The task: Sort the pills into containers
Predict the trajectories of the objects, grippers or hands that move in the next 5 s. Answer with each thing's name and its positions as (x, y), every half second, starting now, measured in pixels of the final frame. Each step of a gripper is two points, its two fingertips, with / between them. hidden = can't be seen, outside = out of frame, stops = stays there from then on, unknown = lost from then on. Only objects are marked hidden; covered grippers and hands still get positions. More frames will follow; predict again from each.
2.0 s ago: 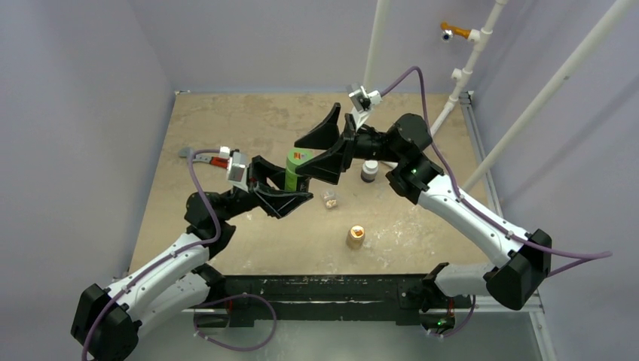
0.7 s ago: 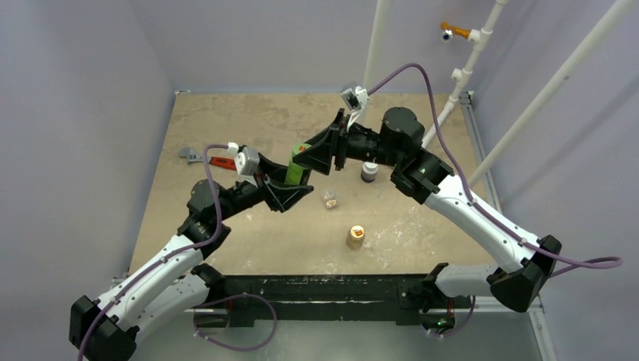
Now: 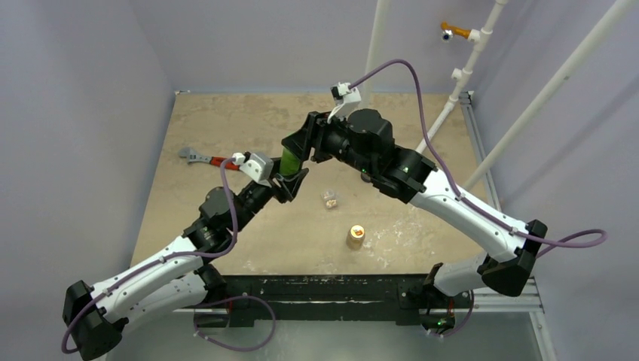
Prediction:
green pill bottle: (292, 160) (290, 159) (291, 158) (292, 156) (296, 154) (298, 161) (300, 168) (301, 168) (303, 168) (303, 162) (299, 150)
robot's left gripper: (295, 158)/(307, 167) (290, 155)/(304, 164) (292, 154)/(306, 163) (295, 152)/(309, 161) (302, 156)/(313, 167) (307, 165)/(313, 179) (313, 175)/(315, 191) (315, 175)/(317, 190) (316, 175)/(317, 190) (314, 169)/(317, 183) (302, 147)/(313, 157)
robot's right gripper: (284, 142)/(296, 139) (280, 141)/(295, 139) (281, 140)/(296, 137) (270, 151)/(300, 143) (293, 144)/(318, 131) (303, 160)/(313, 134) (300, 167)/(301, 139) (299, 167)/(299, 143) (297, 165)/(296, 149) (293, 157)/(295, 145) (283, 132)/(296, 126)

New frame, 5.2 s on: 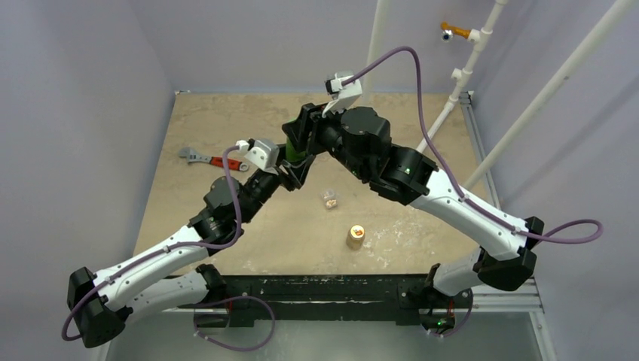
green pill bottle: (298, 145) (297, 142) (297, 141) (298, 147) (302, 159) (303, 159) (301, 147) (298, 135) (298, 136) (301, 143) (304, 153)
robot's left gripper: (299, 142)/(313, 151) (300, 142)/(314, 151) (303, 140)/(316, 149) (307, 149)/(316, 161) (315, 166)/(319, 181) (319, 171)/(321, 187) (316, 164)/(321, 178) (303, 137)/(317, 146) (297, 136)/(313, 143) (303, 142)/(315, 152) (316, 160)/(322, 174)
robot's right gripper: (284, 128)/(299, 123) (286, 127)/(303, 124) (273, 143)/(306, 131) (302, 143)/(321, 121) (303, 172)/(299, 142) (304, 169)/(299, 150) (298, 157)/(298, 144) (286, 125)/(299, 119) (275, 127)/(305, 122) (286, 148)/(304, 128) (307, 171)/(303, 143)

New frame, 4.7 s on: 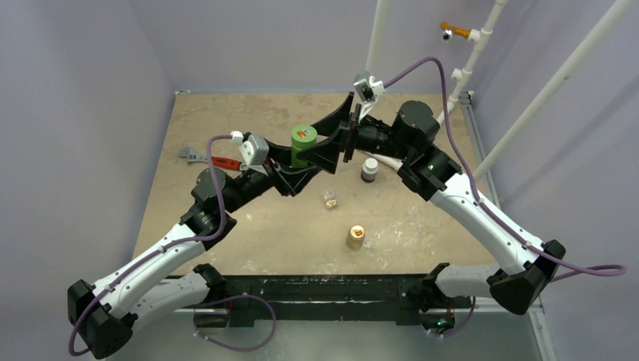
green pill bottle: (304, 149) (305, 157) (308, 162) (310, 162) (306, 149) hidden (305, 146) (308, 156) (310, 159) (311, 160) (306, 153)
robot's left gripper: (312, 152)/(320, 164) (318, 163)/(322, 178) (321, 168)/(323, 183) (323, 170)/(325, 184) (318, 155)/(325, 166) (311, 148)/(323, 158) (311, 149)/(321, 160) (319, 164)/(323, 177) (323, 170)/(324, 184) (324, 171)/(325, 184) (319, 162)/(323, 174)
robot's right gripper: (298, 155)/(306, 131) (311, 176)/(302, 148) (308, 171)/(300, 148) (305, 161)/(301, 148) (290, 142)/(297, 133) (286, 133)/(308, 128) (295, 131)/(319, 119) (317, 150)/(321, 127) (320, 161)/(315, 140) (312, 160)/(309, 148) (299, 151)/(302, 141)

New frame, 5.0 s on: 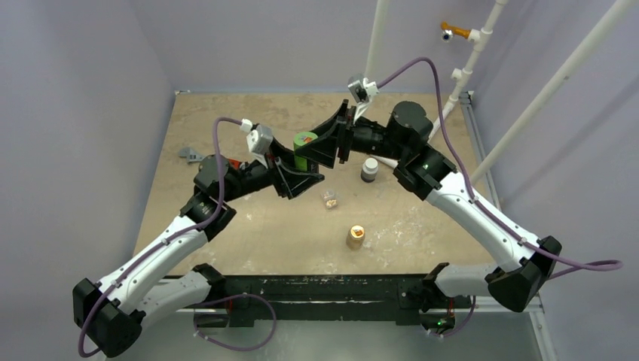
green pill bottle: (306, 153) (301, 152) (301, 153) (306, 163) (313, 168) (313, 164) (313, 160) (312, 154) (309, 152) (311, 154) (318, 153)
robot's left gripper: (317, 161)/(322, 173) (307, 153)/(319, 163) (300, 153)/(312, 163) (316, 170)/(321, 183) (324, 179)/(324, 193) (325, 180)/(324, 194) (322, 172)/(325, 184) (315, 159)/(325, 170) (309, 158)/(320, 170) (313, 160)/(323, 171) (291, 163)/(316, 176)
robot's right gripper: (297, 150)/(301, 140) (292, 140)/(305, 136) (288, 138)/(315, 134) (302, 158)/(314, 137) (306, 170)/(307, 149) (306, 164)/(307, 154) (305, 153)/(310, 144) (298, 139)/(310, 135) (301, 151)/(316, 145) (303, 155)/(314, 150) (320, 147)/(333, 145)

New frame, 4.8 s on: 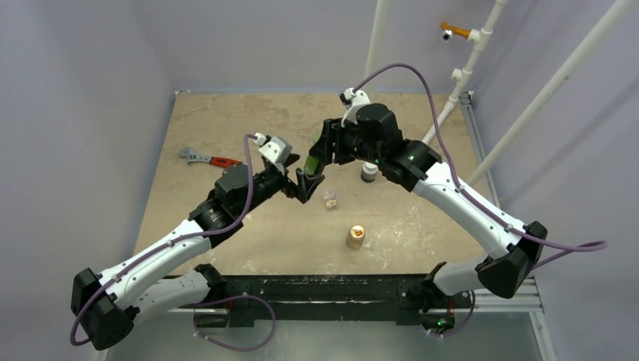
robot's left gripper: (301, 157)/(324, 175) (275, 180)/(301, 186) (272, 191)/(297, 194) (274, 194)/(298, 196) (278, 194)/(299, 193) (305, 191)/(319, 187) (314, 189)/(324, 186) (321, 192)/(329, 190) stops
robot's right gripper: (312, 150)/(325, 147) (318, 143)/(330, 141) (317, 147)/(328, 145) (313, 152)/(331, 149) (317, 145)/(340, 144) (342, 180)/(349, 180) (345, 190)/(348, 190) (343, 196)/(345, 196) (339, 195)/(342, 196) (334, 198)/(337, 198) (329, 200)/(335, 200)

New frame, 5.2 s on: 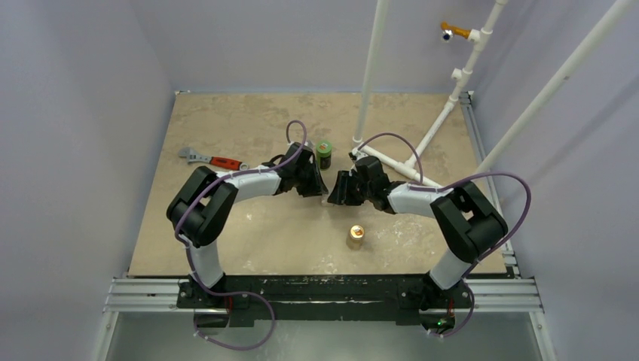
robot's left gripper: (324, 193)/(327, 192) (324, 193)/(327, 192) (324, 193)/(327, 192) (321, 193)/(326, 192) (319, 195)/(323, 194) (319, 198)/(322, 197) (320, 195)/(320, 195) (319, 194)/(321, 193) (301, 170)/(322, 167) (264, 157)/(293, 159) (254, 156)/(284, 159)
robot's right gripper: (328, 200)/(335, 201) (326, 201)/(332, 202) (327, 200)/(331, 201) (327, 198)/(330, 199) (327, 197)/(329, 197) (327, 196)/(329, 196) (327, 195)/(329, 195) (326, 194)/(334, 195) (322, 166)/(341, 169) (337, 139)/(360, 142) (341, 135)/(364, 137)

